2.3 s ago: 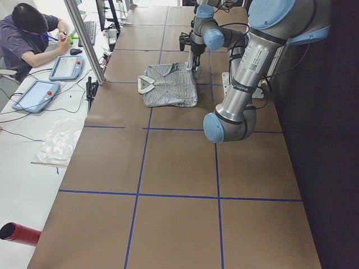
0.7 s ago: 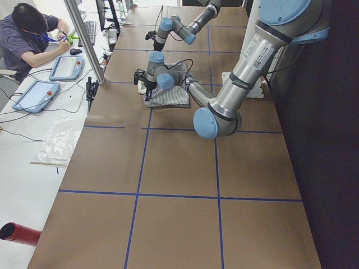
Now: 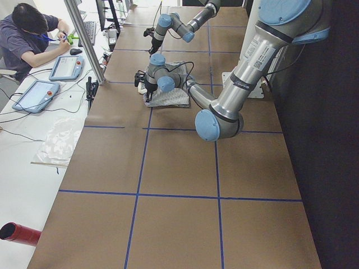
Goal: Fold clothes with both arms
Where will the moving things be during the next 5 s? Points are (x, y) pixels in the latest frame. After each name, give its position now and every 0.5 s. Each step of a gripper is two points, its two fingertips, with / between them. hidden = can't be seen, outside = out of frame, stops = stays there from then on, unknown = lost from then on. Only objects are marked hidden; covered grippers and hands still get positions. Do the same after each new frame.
robot's left gripper: (148, 102)/(148, 102) (149, 96)/(149, 96) (153, 90)/(153, 90) (155, 92)/(155, 92) (153, 99)/(153, 99) (156, 101)/(156, 101) (156, 102)/(157, 100) (162, 102)/(166, 92) (181, 106)/(182, 95) (185, 106)/(185, 100) (186, 107)/(186, 101)
robot's right gripper: (151, 58)/(151, 58) (151, 54)/(151, 54) (153, 50)/(154, 50) (154, 50)/(154, 50) (152, 56)/(152, 56) (154, 60)/(154, 60) (153, 61)/(155, 59) (154, 50)/(157, 45) stops

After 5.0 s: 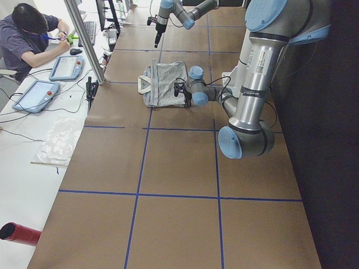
striped shirt with cream collar: (165, 85) (162, 89) (159, 92) (155, 96) (147, 101) (141, 104) (141, 104) (141, 104) (141, 104) (141, 104) (149, 96)
robot's left gripper: (186, 107)/(186, 101) (186, 105)/(186, 104) (176, 108)/(176, 108) (135, 120)/(135, 120) (108, 120)/(109, 120) (105, 124)/(111, 117) (106, 123)/(114, 113) (106, 121)/(114, 112) stops
robot's right gripper: (156, 48)/(158, 43) (156, 48)/(158, 43) (156, 48)/(158, 43) (156, 48)/(158, 43) (156, 49)/(158, 44) (147, 59)/(152, 55) (141, 73)/(145, 71) (143, 82)/(147, 79) (145, 84)/(149, 81) (147, 83)/(148, 82) (154, 76)/(155, 76)

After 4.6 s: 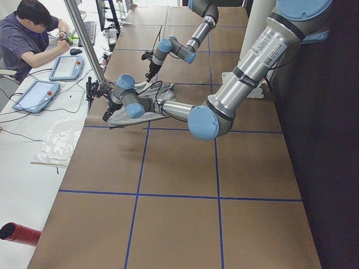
striped shirt with cream collar: (141, 104) (151, 94) (159, 87) (160, 86) stops
robot's left gripper: (106, 121)/(114, 111) (107, 119)/(115, 109) (109, 118)/(117, 108) (111, 118)/(119, 108) (113, 118)/(121, 108) stops
robot's right gripper: (148, 82)/(148, 82) (157, 74)/(157, 74) (170, 67)/(170, 66) (172, 64)/(174, 62) (179, 60)/(180, 52) (188, 69)/(187, 60) (191, 73)/(190, 67) (193, 74)/(191, 70) (193, 75)/(191, 70) (193, 78)/(191, 74) (192, 77)/(191, 75)

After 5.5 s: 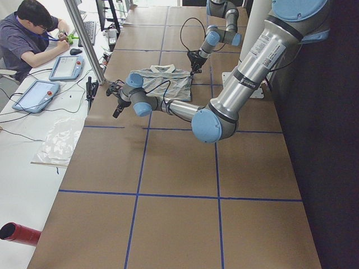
robot's right gripper: (191, 75)/(191, 75) (191, 70)/(191, 70) (193, 67)/(193, 67) (195, 68)/(193, 64) (190, 70)/(188, 61) (186, 70)/(185, 65) (182, 71)/(181, 67) (181, 73)/(180, 69) stops

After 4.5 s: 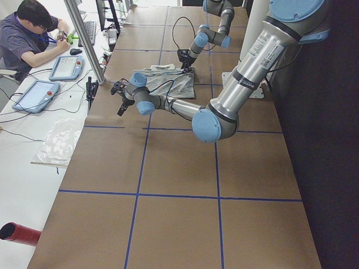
robot's right gripper: (183, 73)/(182, 69) (184, 73)/(182, 70) (183, 72)/(182, 69) (182, 70)/(181, 67) (183, 65)/(183, 62) (183, 65)/(182, 61) (174, 70)/(173, 65) (171, 73)/(170, 66) (169, 72)/(168, 65) (166, 67)/(165, 61) (164, 62)/(162, 56)

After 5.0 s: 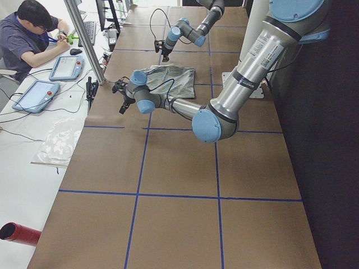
striped shirt with cream collar: (163, 82) (163, 82) (163, 82) (163, 82) (163, 82) (161, 80) (159, 77) stops
robot's left gripper: (122, 113)/(130, 103) (122, 113)/(129, 103) (123, 112)/(130, 102) (124, 112)/(131, 101) (124, 112)/(131, 101) (124, 112)/(131, 101) (124, 111)/(131, 101) (124, 111)/(131, 101) (124, 110)/(131, 100) (131, 102)/(137, 91) (158, 91)/(161, 78)
robot's right gripper: (163, 62)/(162, 56) (157, 66)/(156, 60) (154, 71)/(154, 64) (155, 73)/(154, 66) (155, 73)/(153, 66) (153, 71)/(152, 64) (148, 62)/(147, 55) (146, 59)/(144, 52) (144, 55)/(143, 49) (148, 54)/(148, 46) (165, 49)/(167, 44)

